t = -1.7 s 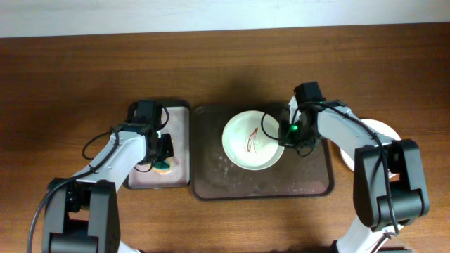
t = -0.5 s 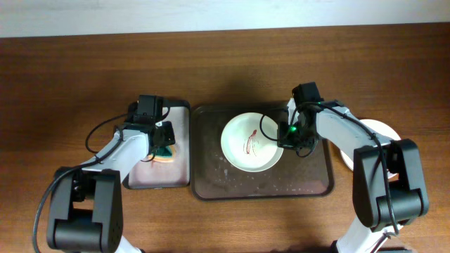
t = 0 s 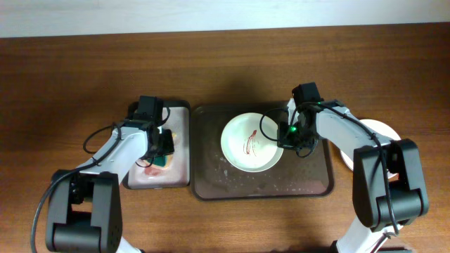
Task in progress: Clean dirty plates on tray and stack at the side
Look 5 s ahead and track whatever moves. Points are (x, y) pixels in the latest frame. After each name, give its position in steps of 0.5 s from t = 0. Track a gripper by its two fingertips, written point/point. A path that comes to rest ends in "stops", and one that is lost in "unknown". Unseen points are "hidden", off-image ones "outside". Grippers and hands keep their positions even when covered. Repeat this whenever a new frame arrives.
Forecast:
white plate with red smear: (252, 142) (252, 142) (252, 142) (251, 143) (248, 145) (246, 148) (243, 150) (241, 152) stops
green and yellow sponge: (162, 150) hidden hidden hidden hidden (197, 135) (219, 138) (240, 141) (244, 144) (235, 147) (226, 150)
robot's left gripper: (152, 149)/(166, 147) (159, 148)/(159, 148) (143, 114)/(143, 114) (140, 112)/(140, 112) (157, 146)/(157, 146) (222, 134)/(222, 134) (244, 151)/(244, 151) (235, 133)/(235, 133) (243, 146)/(243, 146) (243, 148)/(243, 148) (222, 151)/(222, 151)
robot's right gripper: (281, 146)/(281, 146) (281, 146)/(281, 146) (281, 146)/(281, 146) (281, 146)/(281, 146) (281, 146)/(281, 146) (269, 153)/(269, 153) stops

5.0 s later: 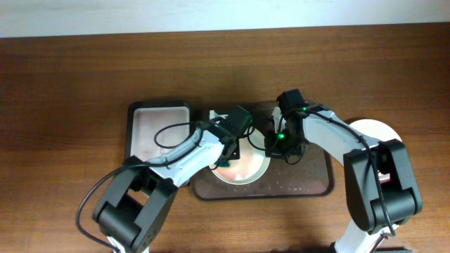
white plate with red smear: (239, 155) (244, 152) (256, 144) (274, 133) (292, 122) (330, 131) (371, 150) stops
green and yellow sponge: (226, 150) (183, 140) (166, 139) (166, 144) (166, 149) (166, 151) (166, 152) (167, 149) (167, 142) stops
robot's left gripper: (222, 151)/(222, 151) (177, 130)/(177, 130) (163, 142)/(163, 142) (164, 149)/(164, 149) (163, 147)/(163, 147) (152, 152)/(172, 150) (159, 157)/(164, 157) (149, 139)/(174, 136) (156, 131)/(169, 130) (143, 173)/(176, 166) (122, 172)/(161, 171)
robot's right gripper: (268, 156)/(268, 156) (269, 156)/(269, 156) (305, 129)/(305, 129) (282, 117)/(282, 117) (304, 116)/(304, 116) (391, 146)/(392, 147) (373, 140)/(380, 148) (335, 130)/(346, 136) (335, 130)/(346, 136) (298, 153)/(329, 154) (317, 167)/(355, 163)

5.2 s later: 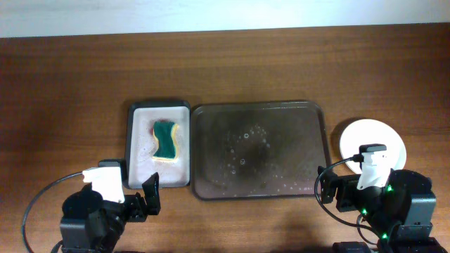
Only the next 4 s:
robot's left gripper: (116, 175)/(157, 174) (116, 175)/(157, 175) (116, 176)/(157, 175) (116, 176)/(157, 175) (116, 176)/(157, 175) (117, 158)/(156, 158) (121, 160)/(159, 162) stops
robot's right gripper: (319, 169)/(358, 164) (324, 158)/(365, 153) (315, 149)/(354, 141) (307, 156)/(344, 149) stops

